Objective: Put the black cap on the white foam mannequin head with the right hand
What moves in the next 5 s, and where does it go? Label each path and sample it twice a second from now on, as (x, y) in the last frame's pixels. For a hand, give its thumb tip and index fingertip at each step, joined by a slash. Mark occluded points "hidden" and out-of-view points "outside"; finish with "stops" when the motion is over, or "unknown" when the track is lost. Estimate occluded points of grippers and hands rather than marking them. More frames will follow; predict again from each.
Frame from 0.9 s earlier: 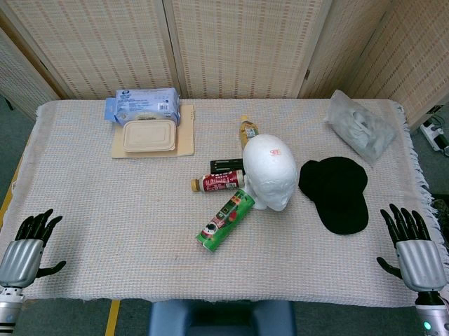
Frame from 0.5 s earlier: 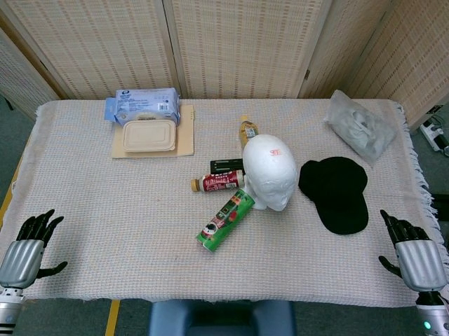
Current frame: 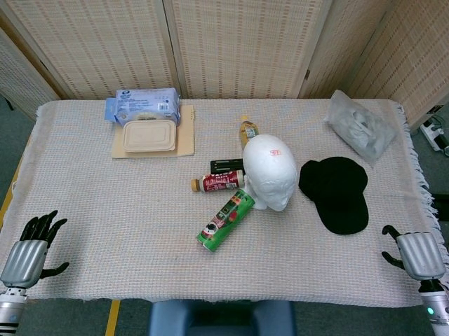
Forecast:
black baseball cap: (335, 192) (335, 192) (335, 192) (335, 192) (334, 187) (333, 178) (331, 169) (332, 165) (331, 164) (330, 163) (337, 155)
left hand: (68, 264)/(67, 220) (66, 260)/(63, 217) (63, 256)/(58, 214) (59, 252)/(52, 210) (54, 247)/(45, 206) (51, 244)/(40, 203) (50, 243)/(38, 202) stops
right hand: (382, 253)/(384, 232) (368, 245)/(372, 224) (357, 237)/(363, 217) (351, 233)/(359, 213) (349, 227)/(358, 209) (348, 217)/(359, 202) (348, 204)/(357, 193) (350, 199)/(358, 191) (350, 196)/(357, 188) (350, 195)/(356, 186) (369, 175)/(368, 170)

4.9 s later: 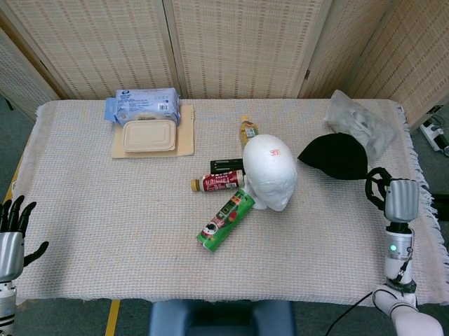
black baseball cap: (336, 156) (341, 153) (328, 125) (289, 103) (273, 113) (276, 141) (277, 166) (279, 177) stops
left hand: (48, 242)/(36, 202) (48, 243)/(36, 203) (47, 242)/(35, 202) (41, 239)/(27, 199) (42, 239)/(27, 199) (43, 240)/(28, 199) (44, 240)/(29, 200) (44, 240)/(29, 199) (44, 239)/(28, 199) (48, 243)/(34, 202) (56, 250)/(47, 208)
right hand: (368, 179)/(368, 175) (373, 158)/(372, 151) (356, 135)/(357, 124) (324, 112)/(323, 101) (304, 123)/(305, 113) (303, 160)/(306, 152) (302, 195)/(303, 188) (303, 212)/(304, 205) (312, 216)/(323, 195) (350, 223)/(361, 191) (390, 241)/(403, 200)

